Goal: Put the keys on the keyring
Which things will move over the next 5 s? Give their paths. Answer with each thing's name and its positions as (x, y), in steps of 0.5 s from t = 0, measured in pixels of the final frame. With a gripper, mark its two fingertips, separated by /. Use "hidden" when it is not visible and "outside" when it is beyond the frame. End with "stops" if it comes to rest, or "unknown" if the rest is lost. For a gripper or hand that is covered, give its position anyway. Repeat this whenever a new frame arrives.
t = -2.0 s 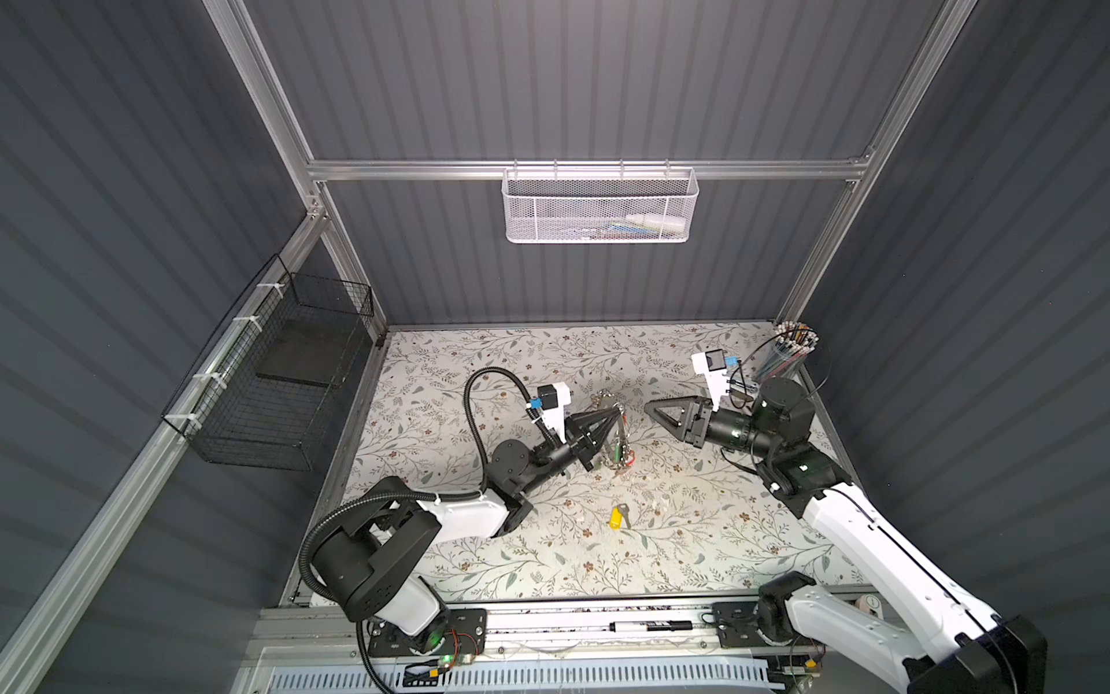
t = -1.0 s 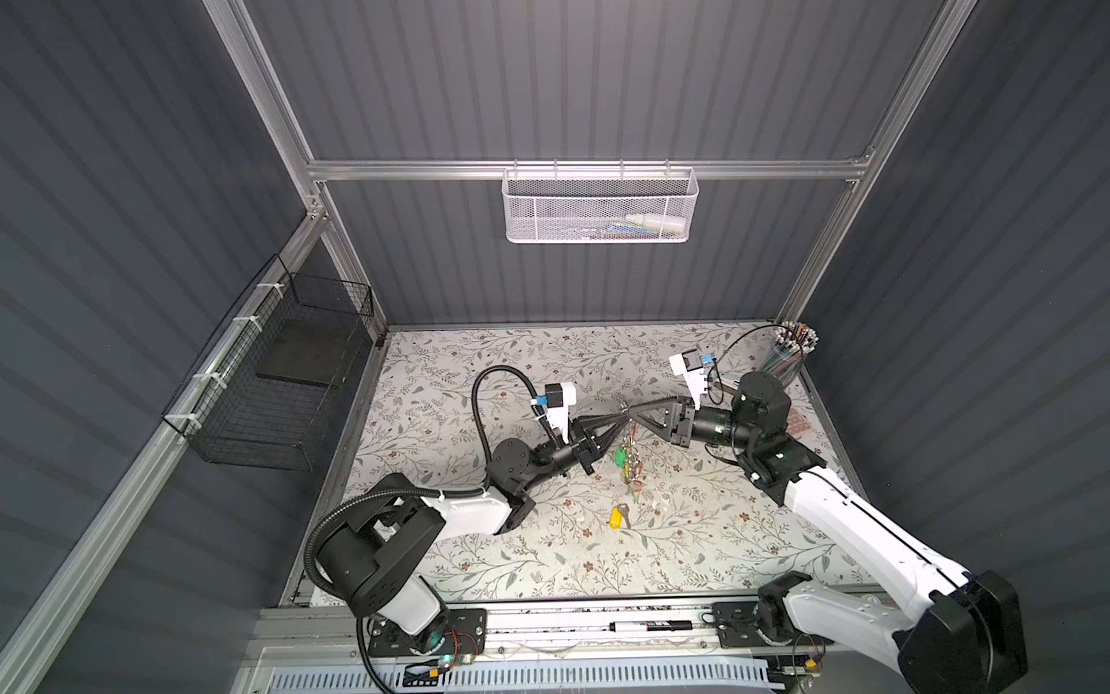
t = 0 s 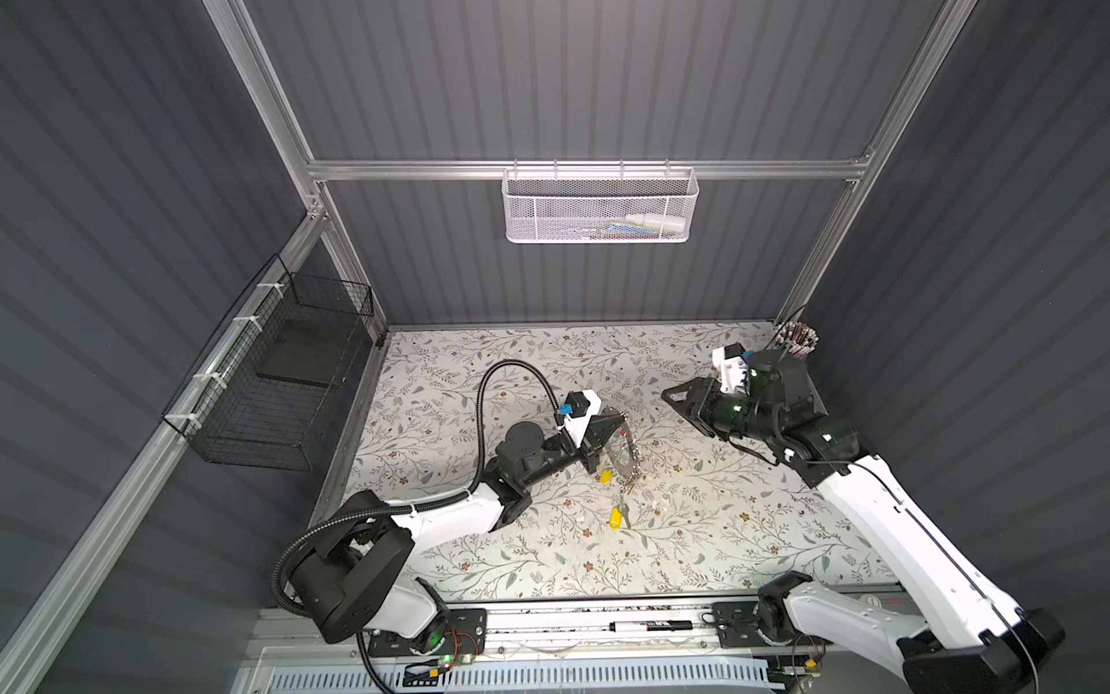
large metal keyring with tagged keys: (623, 451) (637, 466) (637, 466) (639, 465) (640, 466) (641, 469) (642, 467) (621, 446) (623, 465) (619, 467) (613, 469)
robot's left gripper: (624, 418)/(624, 419) (630, 433)/(631, 433) (633, 435)/(633, 435) (634, 433)/(634, 433) (634, 432)/(634, 433) (634, 436)/(635, 437) (631, 425)/(643, 444) (589, 406)/(603, 425) (611, 409)/(616, 423) (619, 423)/(620, 433) (623, 427)/(624, 437)
robot's right gripper: (664, 394)/(674, 404) (642, 409)/(651, 420) (636, 420)/(642, 427) (638, 425)/(643, 430) (638, 425)/(639, 427) (640, 430)/(640, 430) (640, 433)/(640, 433) (638, 417)/(638, 417) (634, 423)/(634, 423) stops

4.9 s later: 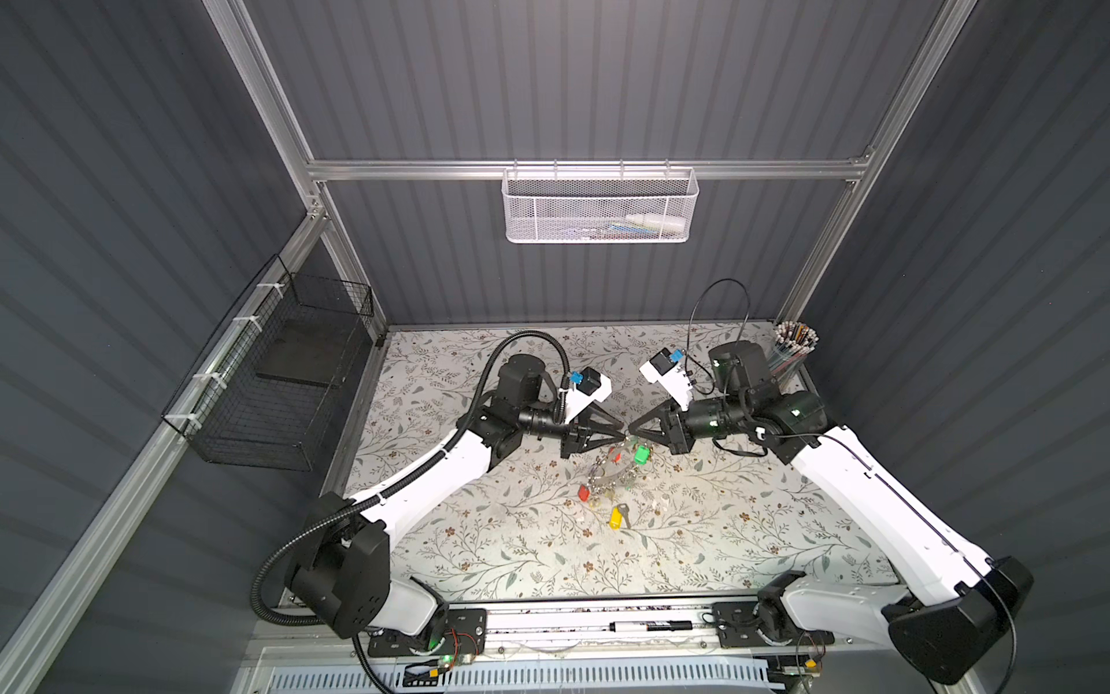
large metal keyring with tagged keys: (612, 468) (616, 472) (616, 472) (615, 472) (620, 462) (623, 442) (625, 440) (626, 439) (630, 438) (634, 439) (639, 443)
robot's left gripper: (622, 427)/(623, 437) (625, 431)/(625, 438) (626, 434)/(626, 438) (626, 435)/(626, 436) (623, 424)/(623, 424) (623, 413)/(623, 414) stops
robot's right gripper: (630, 428)/(630, 428) (630, 429)/(630, 429) (628, 430)/(628, 430) (627, 430)/(627, 430) (637, 414)/(644, 406) (642, 417)/(649, 408) (641, 396)/(643, 389) (636, 400)/(637, 395) stops

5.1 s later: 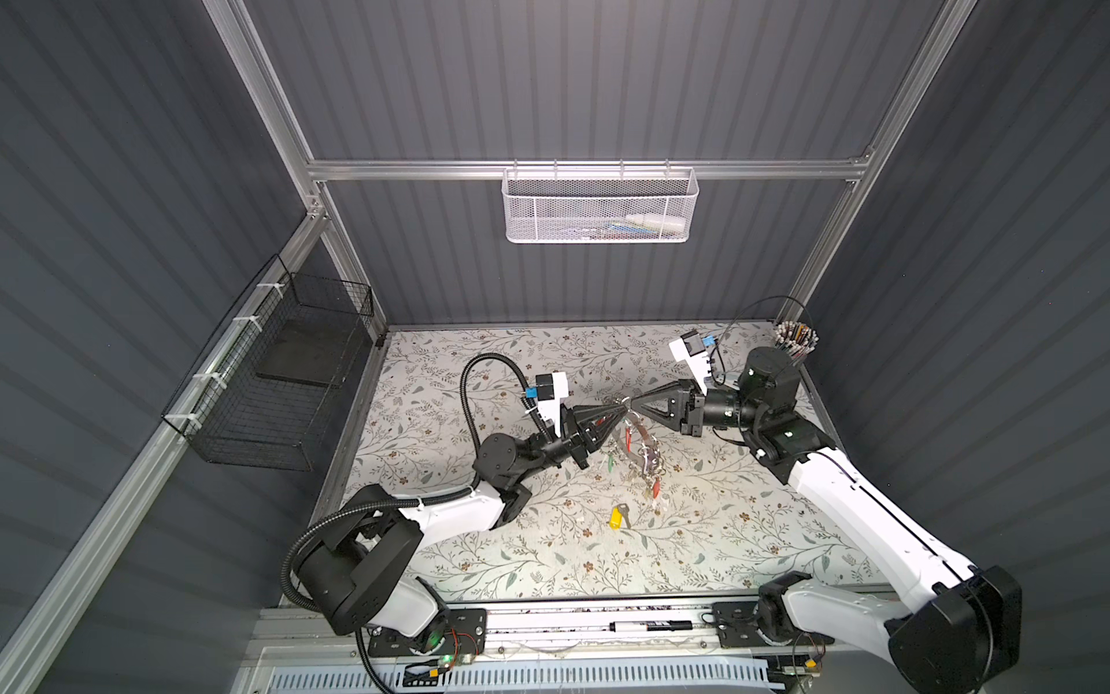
large metal keyring with tagged keys: (640, 444) (637, 444) (632, 441) (621, 450) (614, 448) (622, 455) (623, 455) (618, 453) (616, 453) (613, 442) (606, 433)
robot's left gripper: (625, 408)/(625, 408) (625, 408)/(625, 409) (626, 408)/(626, 408) (592, 394)/(601, 407) (611, 396)/(618, 419) (621, 399)/(621, 415) (622, 404)/(622, 417) (628, 411)/(628, 416) (628, 415)/(628, 415) (613, 403)/(613, 404) (598, 397)/(599, 397)
robot's right gripper: (632, 405)/(632, 402) (632, 404)/(632, 403) (632, 404)/(632, 404) (632, 408)/(632, 408) (635, 412)/(635, 412) (635, 415)/(635, 415) (635, 415)/(635, 415) (635, 415)/(635, 415) (634, 416)/(635, 411) (657, 400)/(664, 391) (657, 412)/(668, 405)

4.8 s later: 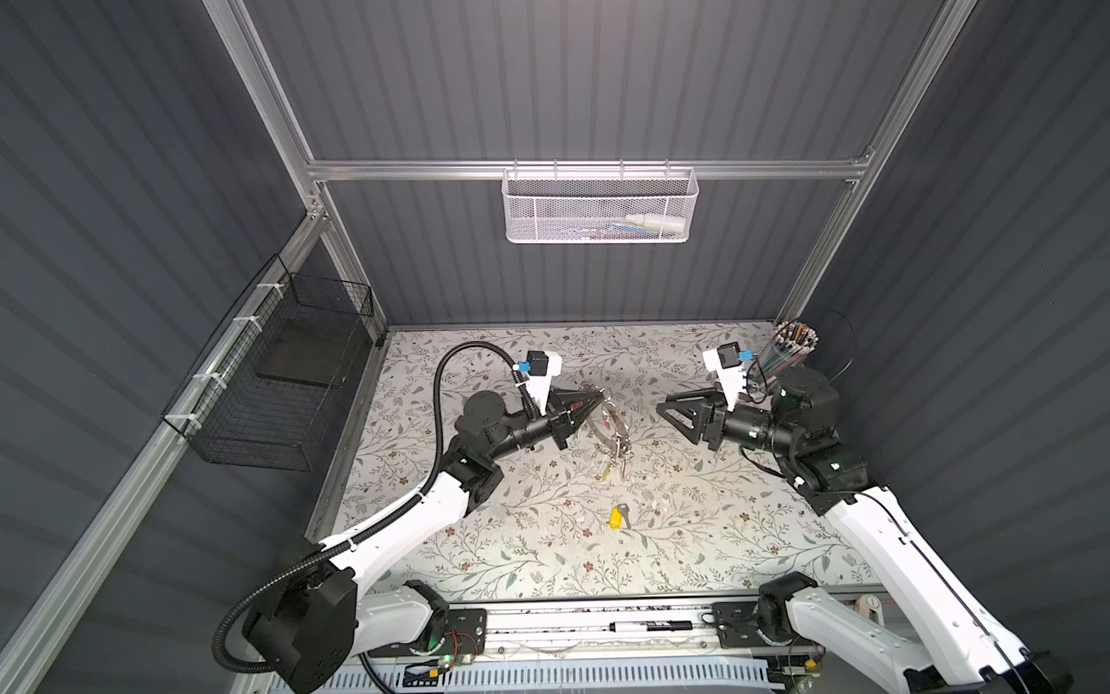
large metal keyring with tagged keys: (610, 432) (597, 434) (552, 442) (548, 446) (549, 447) (547, 451) (532, 455) (525, 457) stops
robot's left gripper: (603, 396)/(603, 396) (575, 401)/(576, 401) (542, 409)/(542, 410) (534, 415)/(534, 415) (534, 418)/(534, 418) (535, 420)/(535, 420) (517, 426)/(518, 426) (508, 432)/(508, 432) stops
robot's right gripper: (658, 407)/(667, 399) (656, 432)/(669, 427) (631, 498)/(645, 495) (611, 502)/(623, 500) (609, 503)/(618, 501) (608, 497)/(617, 496) (606, 485)/(621, 487) (598, 487)/(613, 492) (602, 495)/(614, 500) (602, 514)/(602, 514) (607, 517)/(607, 517)

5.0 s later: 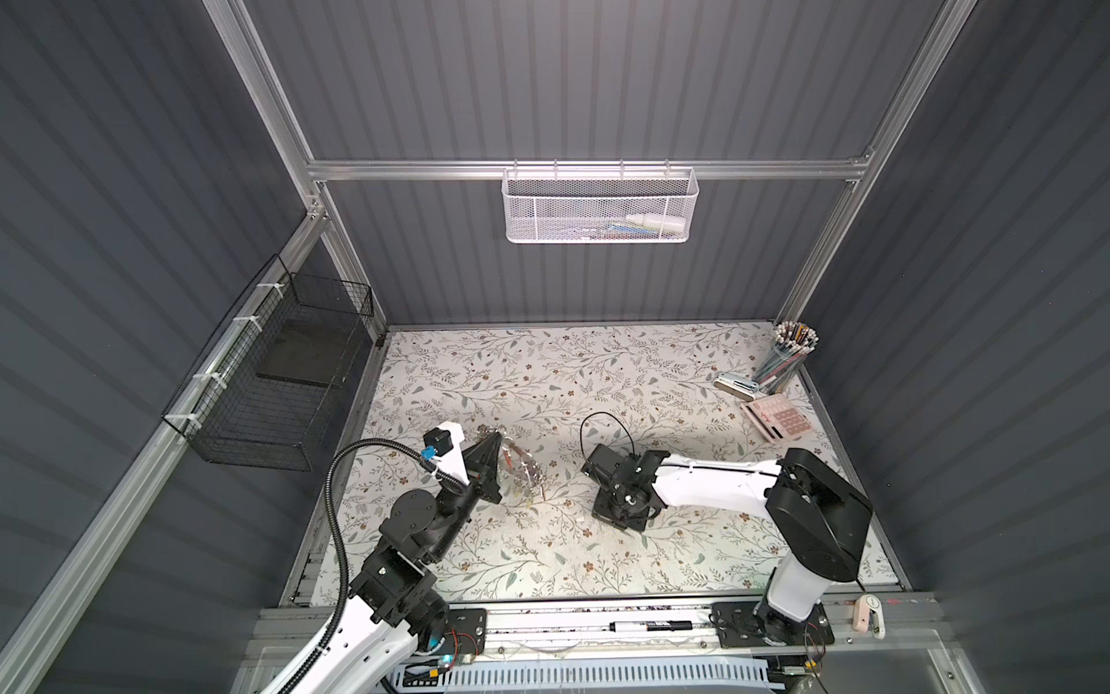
large metal keyring with tagged keys: (517, 462) (520, 463) (522, 462) (518, 464) (516, 464) (518, 463) (517, 463) (517, 463) (519, 461) (540, 461) (572, 472)
robot's left gripper: (500, 435)/(501, 435) (503, 435)/(503, 435) (502, 435)/(503, 435) (499, 436)/(499, 436) (498, 436)/(499, 436) (499, 436)/(500, 437) (499, 436)/(499, 436) (500, 435)/(500, 435) (503, 436)/(503, 436) (531, 434)/(531, 434) (578, 435)/(578, 435)
robot's right gripper: (609, 517)/(609, 517) (631, 512)/(631, 512) (641, 505)/(647, 507) (619, 496)/(634, 499) (626, 500)/(633, 501) (628, 502)/(635, 502) (629, 500)/(634, 501) (631, 501)/(634, 501) (634, 497)/(634, 497) (641, 458)/(641, 457) (635, 457)/(635, 457)

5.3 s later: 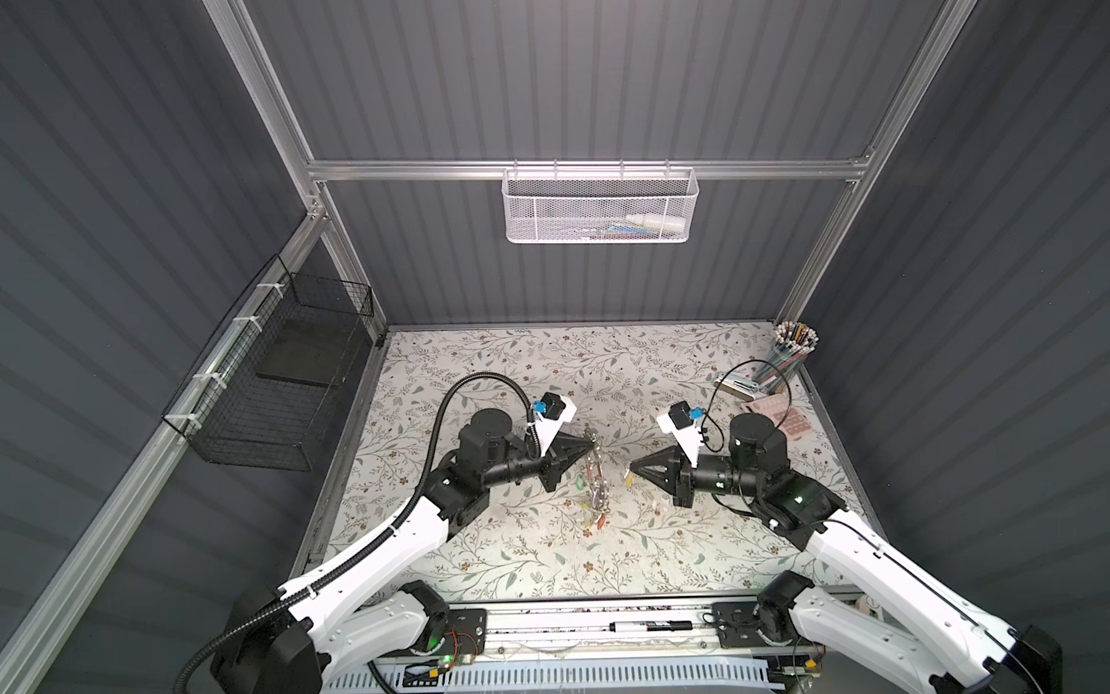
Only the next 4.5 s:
large metal keyring with tagged keys: (593, 479) (602, 488) (604, 488) (606, 488) (609, 488) (610, 484) (610, 480) (610, 474) (609, 468) (617, 458)
key with yellow tag: (628, 475) (624, 470) (621, 467) (619, 463) (616, 460) (612, 454) (611, 452) (612, 445) (615, 437) (614, 432)
robot's left gripper: (593, 445)/(594, 445) (603, 451)/(603, 452) (605, 455)/(606, 455) (607, 457)/(607, 457) (607, 455)/(607, 455) (606, 451)/(606, 452) (604, 449)/(604, 449) (606, 439)/(606, 440) (608, 428)/(608, 428) (612, 427)/(612, 427)
robot's right gripper: (632, 464)/(632, 464) (628, 462)/(628, 462) (623, 457)/(623, 457) (618, 454)/(618, 454) (618, 453)/(618, 453) (617, 450)/(617, 450) (615, 449)/(615, 449) (615, 446)/(615, 446) (628, 444)/(631, 440) (642, 431)/(647, 423)

